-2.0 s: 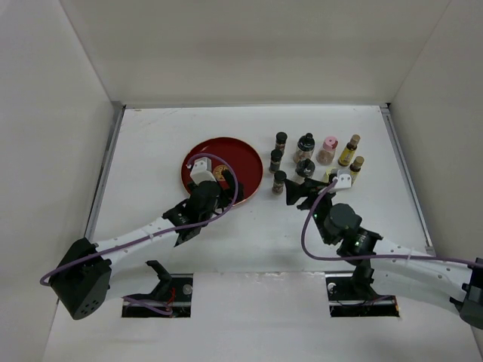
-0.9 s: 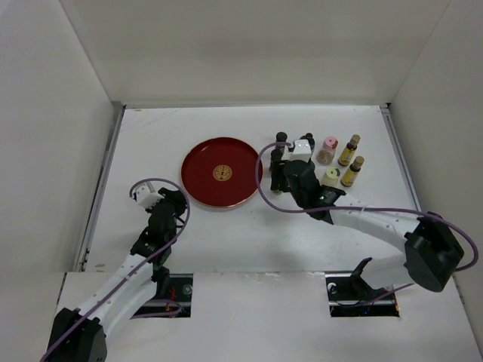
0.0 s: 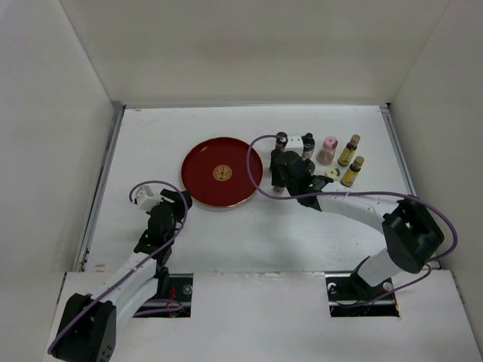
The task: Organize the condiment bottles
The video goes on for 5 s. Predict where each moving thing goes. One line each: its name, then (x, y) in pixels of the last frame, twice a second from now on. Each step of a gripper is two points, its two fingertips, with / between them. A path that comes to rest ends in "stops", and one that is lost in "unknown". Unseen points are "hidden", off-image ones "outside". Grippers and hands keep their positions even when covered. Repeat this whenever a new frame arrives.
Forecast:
small black-capped spice jar: (280, 180) (237, 151) (200, 142) (197, 152) hidden (194, 153) stops
small black-capped spice jar: (275, 161) (275, 161) (275, 161) (275, 161) (275, 161) (275, 161) hidden (275, 161) hidden (235, 138) (213, 143)
robot's right gripper: (274, 172)/(286, 171) (214, 129)/(226, 127) (195, 135)/(205, 133) (190, 148)/(201, 144) (185, 154)/(202, 149) (194, 136)/(205, 133) (266, 145)/(281, 145) (268, 151)/(285, 151) (272, 148)/(283, 148) (223, 128)/(234, 126) (209, 137)/(220, 134)

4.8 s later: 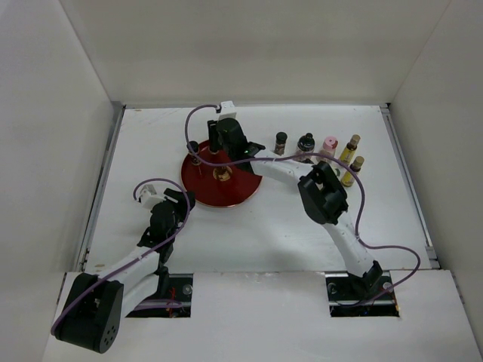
small black-capped spice jar: (280, 144) (280, 144) (280, 144) (280, 144) hidden hidden (230, 152) (204, 166) (189, 174) hidden (188, 174)
robot's left gripper: (183, 201)/(192, 192) (183, 202)/(192, 192) (183, 202)/(192, 192) (184, 202)/(193, 192) (185, 202)/(193, 192) (185, 202)/(194, 192) (183, 198)/(187, 193) (180, 204)/(183, 200) (180, 207)/(185, 200) (181, 206)/(186, 198) (183, 204)/(189, 196)
robot's right gripper: (210, 135)/(221, 133) (206, 140)/(220, 137) (211, 149)/(228, 145) (266, 119)/(276, 119) (270, 130)/(288, 131) (274, 132)/(285, 133) (229, 142)/(240, 140) (186, 156)/(197, 152) (180, 168)/(192, 163) (179, 175)/(196, 168) (227, 145)/(234, 144)

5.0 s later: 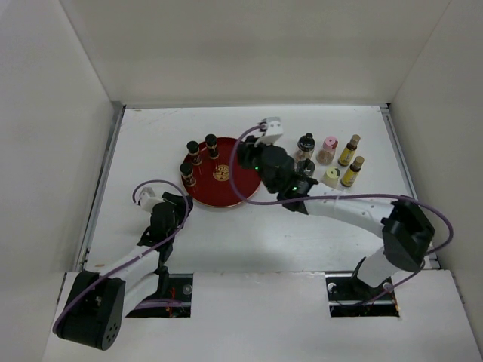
black-lidded jar of white powder: (303, 174) hidden (302, 174) (300, 175) (298, 176) (296, 177) hidden (251, 155) (212, 168) (206, 170) (207, 171)
robot's right gripper: (236, 144)/(241, 143) (289, 163)/(303, 165) (301, 158)/(318, 162) (299, 160)/(319, 164) (296, 157)/(317, 161) (289, 162)/(311, 165) (288, 170)/(306, 171) (249, 149)/(267, 148) (200, 164)/(217, 160) (195, 165)/(216, 160) (210, 157)/(233, 153)

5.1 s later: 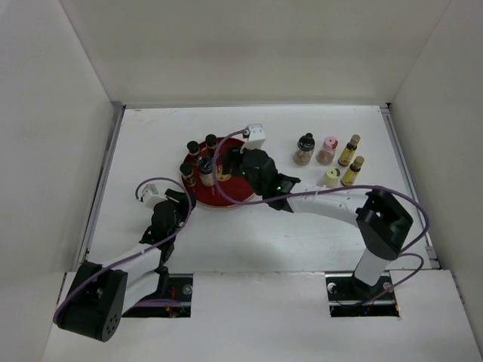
black-lidded jar of tan seasoning: (304, 149) hidden (304, 149) (298, 147) (244, 135) (231, 145) stops
shaker with pale yellow cap: (329, 182) hidden (329, 182) (329, 182) (329, 182) hidden (329, 182) hidden (329, 182) hidden (291, 158)
robot's right gripper: (222, 155)/(237, 152) (292, 145)/(314, 150) (294, 139)/(314, 142) (296, 139)/(312, 142) (241, 126)/(258, 124) (225, 142)/(240, 139) (222, 142)/(244, 138) (293, 148)/(298, 148) (327, 164)/(348, 171) (323, 170)/(340, 175) (302, 159)/(316, 161)

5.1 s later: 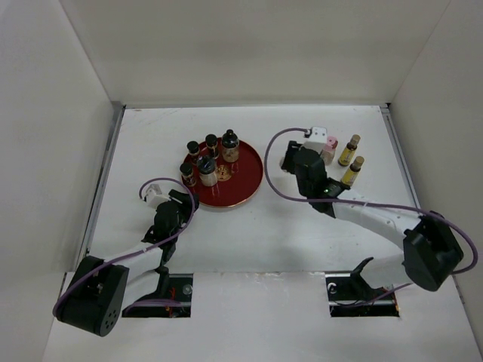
shaker with pale yellow cap: (291, 158) (230, 167) (229, 169) (229, 170) (229, 170) (229, 170) (229, 170) (229, 170) (229, 170) hidden (229, 170)
shaker with pink cap: (327, 151) (327, 151) (327, 151) (327, 151) (327, 151) hidden (299, 156) (247, 171) (220, 187) stops
robot's right gripper: (287, 152)/(301, 153) (227, 158)/(240, 156) (221, 162)/(240, 159) (238, 139)/(260, 137) (316, 132)/(332, 137) (320, 140)/(337, 146) (305, 142)/(319, 145) (242, 169)/(255, 166) (212, 183)/(225, 178) (207, 186)/(228, 179) (279, 151)/(285, 151)

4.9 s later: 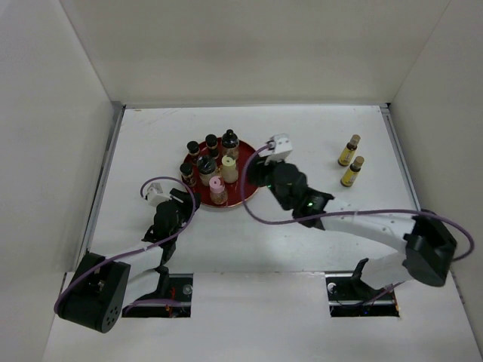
slim yellow-labelled bottle: (352, 172) (352, 172) (352, 172) (352, 172) (347, 169) (287, 148) (252, 144) (249, 147) stops
robot's right gripper: (245, 162)/(258, 159) (358, 148)/(373, 156) (352, 155)/(367, 162) (352, 154)/(365, 160) (354, 155)/(361, 159) (290, 133)/(298, 135) (250, 131)/(258, 131) (246, 135)/(254, 134) (238, 137)/(256, 135) (305, 124)/(308, 125) (345, 134)/(363, 140)

